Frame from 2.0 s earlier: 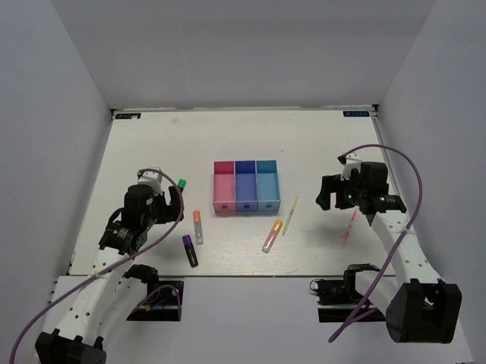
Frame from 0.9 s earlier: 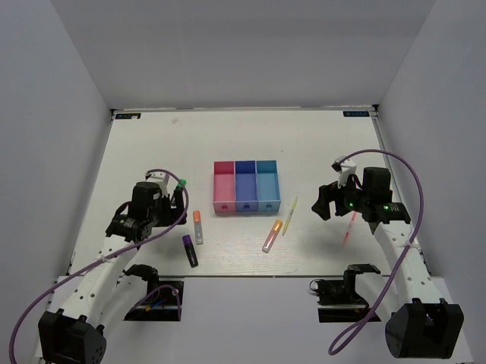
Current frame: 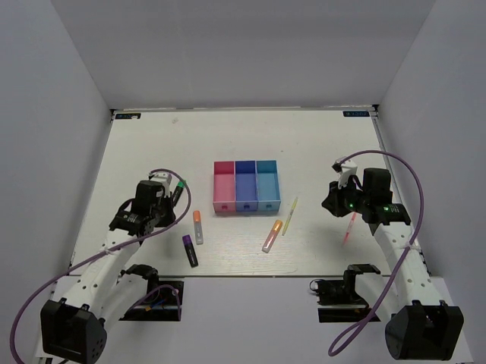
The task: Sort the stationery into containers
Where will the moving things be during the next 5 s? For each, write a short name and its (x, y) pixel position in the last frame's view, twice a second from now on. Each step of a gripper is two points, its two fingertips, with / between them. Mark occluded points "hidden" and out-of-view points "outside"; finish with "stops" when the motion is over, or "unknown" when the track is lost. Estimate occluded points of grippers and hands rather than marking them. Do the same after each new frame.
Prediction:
green-capped black highlighter: (178, 193) (178, 193) (178, 193) (178, 193) (176, 192) (192, 179) (213, 184) (225, 187) stops
robot's left gripper: (174, 216)/(174, 216) (166, 195)/(184, 195) (164, 190)/(182, 191) (173, 194)/(182, 194) (173, 194)/(180, 194) (201, 175)/(208, 174) (223, 178)/(230, 178) (222, 176)/(225, 175) (178, 232)/(190, 228) (180, 245)/(192, 240) (185, 243)/(191, 241)
robot's right gripper: (322, 204)/(325, 202) (315, 206)/(334, 197) (313, 207)/(333, 196) (313, 207)/(332, 197) (314, 207)/(333, 196) (324, 202)/(324, 202) (321, 204)/(327, 201) stops

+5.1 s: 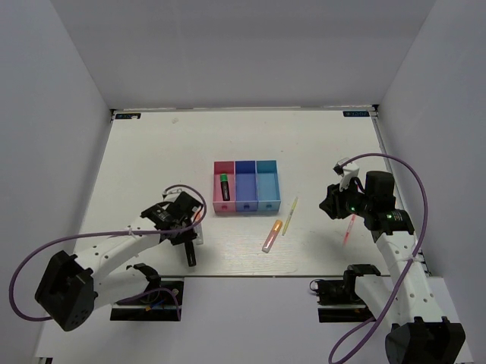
purple-capped black highlighter: (190, 251) (216, 192) (222, 184) (217, 189) (217, 189) (217, 189) (217, 189) (217, 189) (217, 189) hidden (217, 189)
orange-capped grey lead case: (198, 227) (198, 227) (198, 227) (198, 227) (198, 227) (198, 227) (208, 206) (243, 179) (245, 186) stops
robot's left gripper: (185, 239)/(191, 237) (217, 173)/(223, 171) (219, 169)/(229, 168) (214, 174)/(214, 174) (187, 219)/(200, 217) (196, 224)/(201, 223) (205, 209)/(211, 208) (244, 173)/(250, 173) (242, 172)/(251, 172) (211, 205)/(228, 209) (166, 232)/(187, 236)
robot's right gripper: (320, 204)/(328, 201) (320, 205)/(328, 200) (319, 205)/(329, 200) (323, 203)/(324, 202) (317, 207)/(330, 201) (318, 207)/(330, 201) (321, 206)/(327, 202) (319, 208)/(329, 203) (318, 208)/(319, 208) (299, 240)/(298, 222) (286, 238)/(278, 227)

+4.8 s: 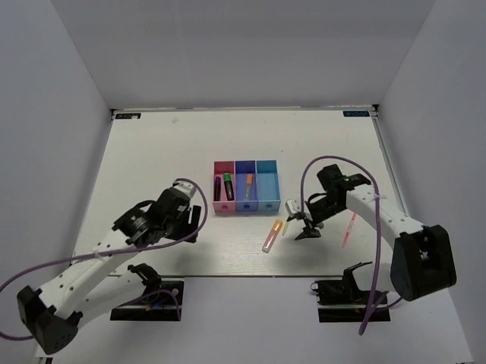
orange-capped pinkish lead case: (272, 236) hidden hidden hidden (258, 233) hidden hidden hidden hidden (247, 231) hidden
robot's left gripper: (177, 229)/(197, 233) (163, 233)/(184, 237) stops
robot's right gripper: (294, 239)/(287, 222) (280, 236)/(271, 227) (273, 238)/(269, 236) (268, 236)/(268, 236) (267, 234)/(261, 228) (262, 236)/(253, 228) (254, 233)/(246, 225) (249, 230)/(241, 222) (246, 228)/(237, 221) (253, 234)/(248, 232) (253, 238)/(249, 233)

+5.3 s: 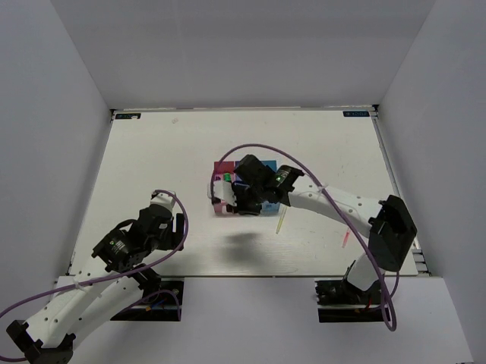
robot's left gripper: (160, 233)/(182, 237) (160, 233)/(182, 237) (160, 233)/(182, 236) (160, 233)/(182, 236) (179, 237)/(179, 237) (236, 227)/(246, 233) (277, 221)/(285, 224) (280, 224)/(289, 227) (281, 223)/(287, 226) (283, 225)/(283, 226) (280, 229)/(280, 229)
robot's right gripper: (240, 213)/(240, 207) (241, 165)/(246, 162) (245, 168)/(251, 167) (239, 173)/(252, 170) (274, 176)/(274, 176) (326, 202)/(334, 199) (334, 203)/(336, 203) (336, 202)/(337, 202) (338, 201)/(339, 201) (340, 199)/(342, 200) (336, 198)/(347, 202)

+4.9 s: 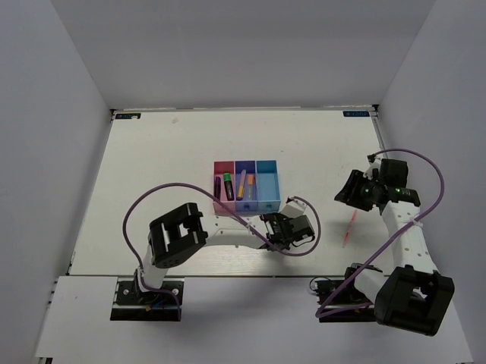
thin pink pen: (349, 227) (349, 227) (349, 227) (349, 227) (349, 227) (350, 228) (350, 227) (337, 218) (293, 179) (271, 163) (266, 176)
robot's left gripper: (279, 235)/(280, 236) (276, 205)/(277, 205) (265, 181)/(265, 182) (259, 181)/(270, 182) (259, 188)/(263, 189) (189, 210)/(214, 210) (179, 228)/(202, 225) (173, 237)/(196, 232) stops
robot's right gripper: (336, 198)/(347, 202) (337, 197)/(348, 200) (336, 198)/(348, 203) (336, 200)/(348, 205) (350, 209)/(353, 211) (349, 222)/(361, 227) (352, 223)/(357, 224) (340, 218)/(340, 218) (293, 167)/(293, 167) (265, 156)/(265, 156) (260, 164)/(269, 163)

